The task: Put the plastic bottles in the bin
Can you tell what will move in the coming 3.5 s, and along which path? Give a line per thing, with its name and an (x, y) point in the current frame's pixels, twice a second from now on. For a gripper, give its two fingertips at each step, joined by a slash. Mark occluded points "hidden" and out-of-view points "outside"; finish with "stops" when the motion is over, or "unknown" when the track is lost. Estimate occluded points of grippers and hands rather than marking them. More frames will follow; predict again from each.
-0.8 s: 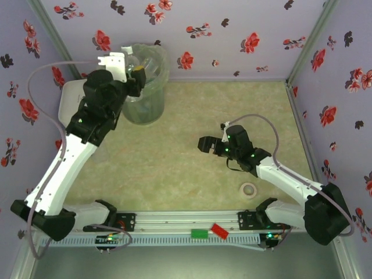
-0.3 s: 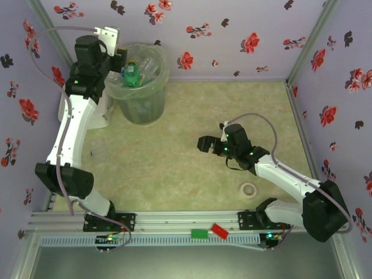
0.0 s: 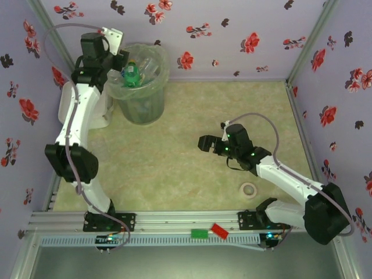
robot's left gripper: (111, 47)/(123, 52) (117, 47)/(129, 52) (113, 47)/(134, 56) (108, 39)/(134, 46) (111, 124)/(133, 123) (100, 133)/(122, 131) (104, 139)/(124, 138) (104, 133)/(125, 132)
robot's right gripper: (201, 141)/(217, 145) (201, 141)/(218, 145) (201, 142)/(218, 145) (207, 138)/(226, 141) (238, 126)/(259, 127) (252, 129)/(272, 133) (256, 128)/(275, 133) (255, 127)/(274, 133)

